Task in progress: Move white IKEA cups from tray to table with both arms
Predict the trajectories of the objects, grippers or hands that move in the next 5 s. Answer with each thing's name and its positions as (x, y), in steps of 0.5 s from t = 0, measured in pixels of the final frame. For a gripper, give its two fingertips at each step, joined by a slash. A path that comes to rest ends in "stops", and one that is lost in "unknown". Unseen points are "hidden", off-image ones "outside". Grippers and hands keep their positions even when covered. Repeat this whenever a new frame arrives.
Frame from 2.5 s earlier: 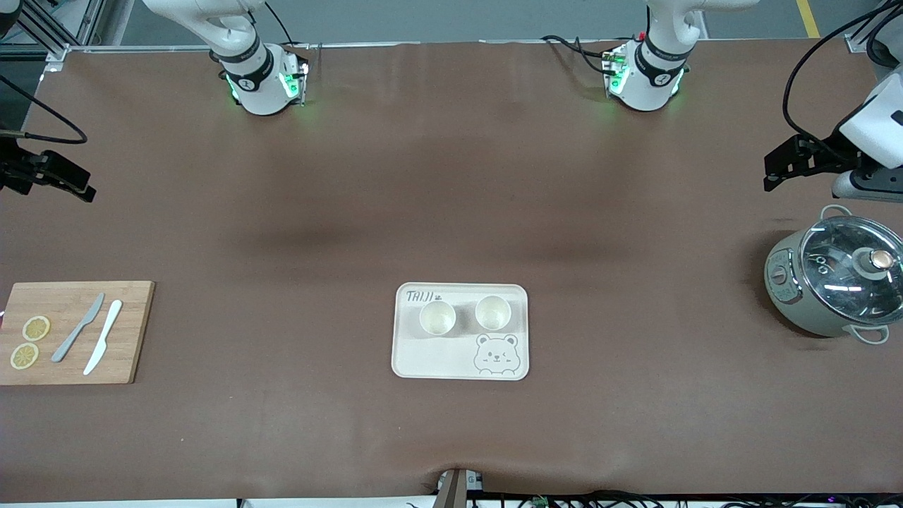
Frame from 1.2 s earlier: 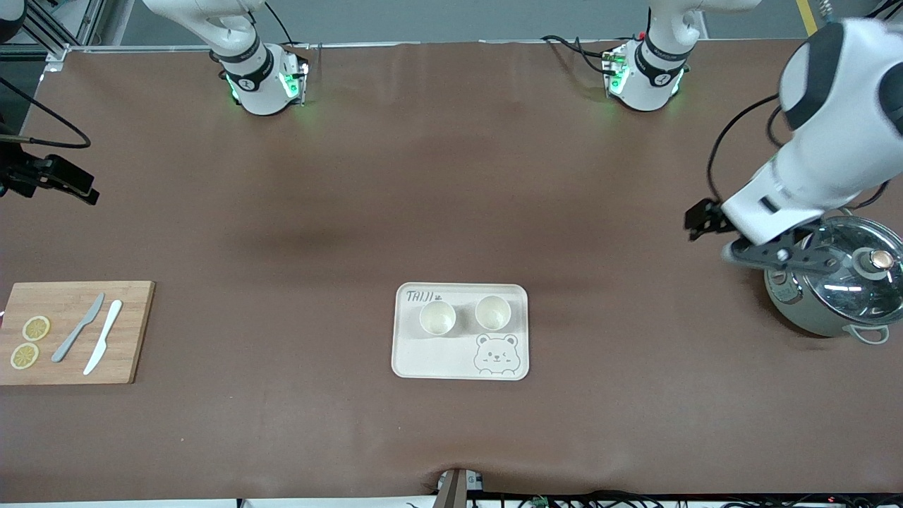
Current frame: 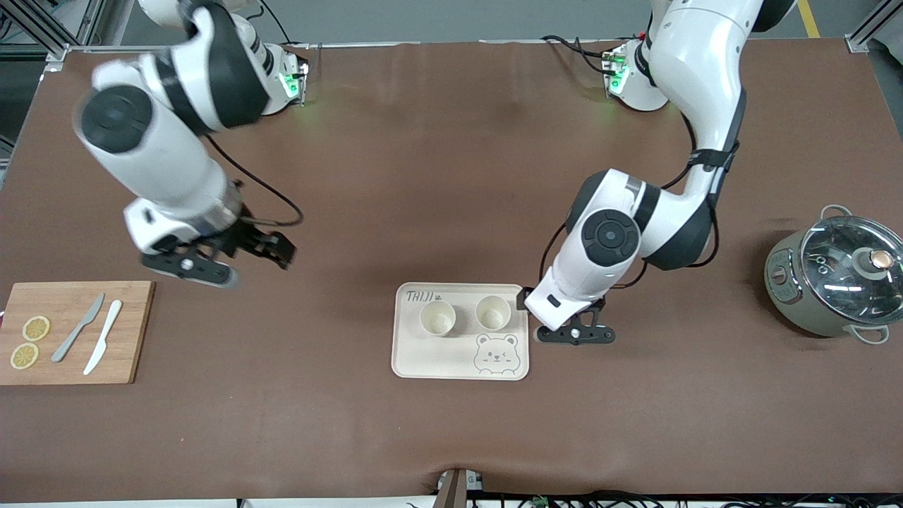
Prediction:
white cup: (437, 317) (437, 317) (437, 317) (437, 317) (437, 317) (437, 317) (437, 317) (436, 316) (431, 314) (430, 312) (340, 279)
white cup: (492, 312) (492, 312) (492, 312) (492, 312) (492, 312) (492, 312) (492, 312) (509, 282) (548, 250) (600, 216) (603, 213)
robot's left gripper: (528, 311)/(573, 311) (499, 316)/(540, 315) (490, 318)/(530, 317) (491, 317)/(530, 317) (491, 316)/(530, 315) (503, 318)/(514, 318) (508, 319)/(509, 319) (524, 287)/(526, 287) (565, 248)/(567, 248) (618, 217)/(620, 217) (615, 216)/(616, 216)
robot's right gripper: (237, 254)/(285, 265) (304, 292)/(345, 304) (351, 304)/(391, 312) (369, 311)/(408, 318) (389, 311)/(428, 316) (399, 308)/(437, 313) (398, 308)/(435, 313) (403, 312)/(428, 315) (415, 316)/(417, 316) (413, 313)/(415, 314) (339, 280)/(341, 281)

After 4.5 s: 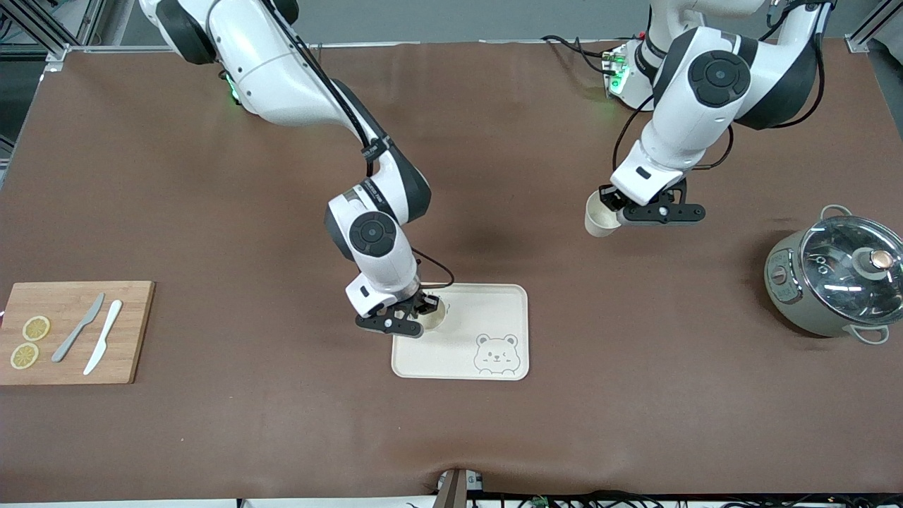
white cup: (430, 312) (336, 278) (250, 260) (199, 273) (205, 290) (211, 304) stops
robot's left gripper: (619, 217)/(620, 217) (614, 216)/(616, 216) (619, 213)/(620, 213) (629, 218)/(631, 218) (629, 221)/(631, 221) (626, 227)/(627, 227) (617, 226)/(637, 228) (612, 224)/(648, 227) (621, 209)/(660, 212) (648, 221)/(691, 222) (691, 245)/(738, 243)
robot's right gripper: (413, 313)/(414, 313) (334, 279)/(336, 279) (218, 258)/(220, 258) (175, 282)/(177, 282) (184, 305)/(186, 305) (197, 309)/(199, 309) (199, 312)/(201, 312) (201, 313)/(203, 313) (202, 314)/(203, 313) (202, 313)/(204, 313) (189, 315)/(213, 311)

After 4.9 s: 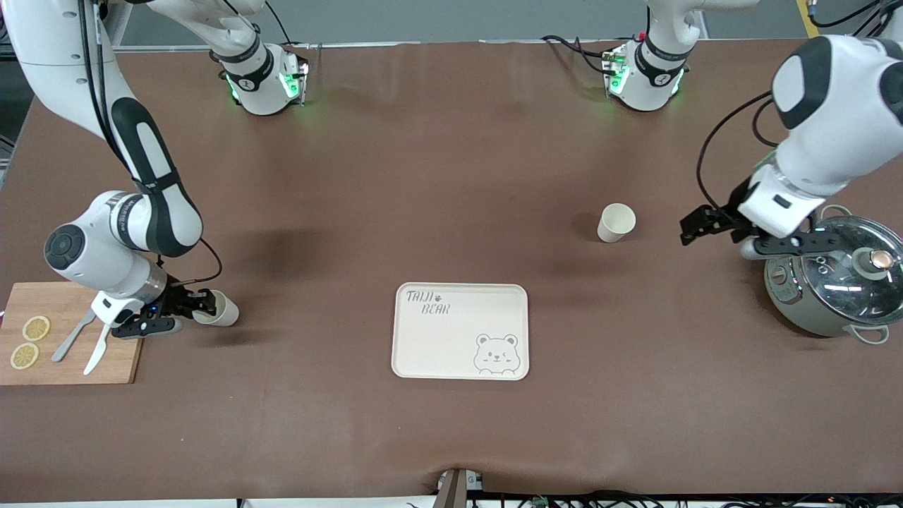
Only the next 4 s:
robot's left gripper: (685, 242)/(731, 239) (716, 251)/(768, 250) (765, 227)/(825, 228) (777, 209)/(840, 211) (755, 182)/(817, 189) (750, 180)/(812, 185) (748, 180)/(809, 184) (746, 180)/(807, 184) (758, 191)/(821, 194)
robot's right gripper: (192, 315)/(212, 312) (154, 309)/(193, 300) (101, 266)/(146, 258) (52, 176)/(106, 169) (43, 159)/(99, 156) (20, 155)/(80, 154) (14, 153)/(74, 153) stops

